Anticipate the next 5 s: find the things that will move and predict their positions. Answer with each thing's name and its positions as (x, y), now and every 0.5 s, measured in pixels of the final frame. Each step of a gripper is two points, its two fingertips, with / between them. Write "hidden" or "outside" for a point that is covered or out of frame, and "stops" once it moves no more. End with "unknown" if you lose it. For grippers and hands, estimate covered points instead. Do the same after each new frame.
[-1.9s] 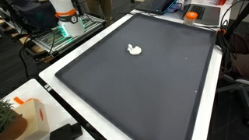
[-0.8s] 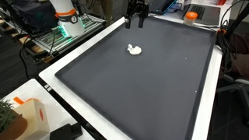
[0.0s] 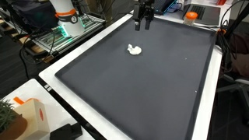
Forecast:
gripper: (138, 31)/(147, 30) (134, 40)/(141, 40) (132, 39)/(139, 40) (134, 34)/(140, 36) (140, 29)/(145, 32) (144, 28)/(149, 31) (143, 37)/(152, 36) (140, 44)/(151, 39) (142, 46)/(155, 40) (143, 50)/(157, 43) (127, 57)/(141, 51)

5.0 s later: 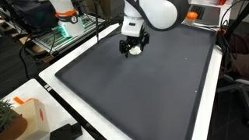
gripper: (127, 57)/(141, 51) (128, 52)/(141, 46) (124, 49)/(137, 42) (119, 50)/(134, 43) (121, 50)/(135, 42) (118, 52)/(132, 42) (112, 46)/(124, 34) (113, 46)/(125, 34) (118, 46)/(128, 34) (120, 44)/(130, 32) (117, 41)/(128, 29)

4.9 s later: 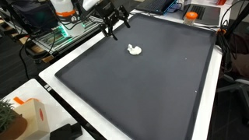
gripper: (117, 41)/(128, 29) (120, 40)/(131, 29) (119, 35)/(130, 27) (119, 30)/(129, 25) (134, 33)/(143, 27) (142, 36)/(151, 31) (149, 33)/(156, 29) (150, 34)/(156, 32) (143, 43)/(148, 43) (140, 43)/(146, 43) (137, 43)/(142, 42)

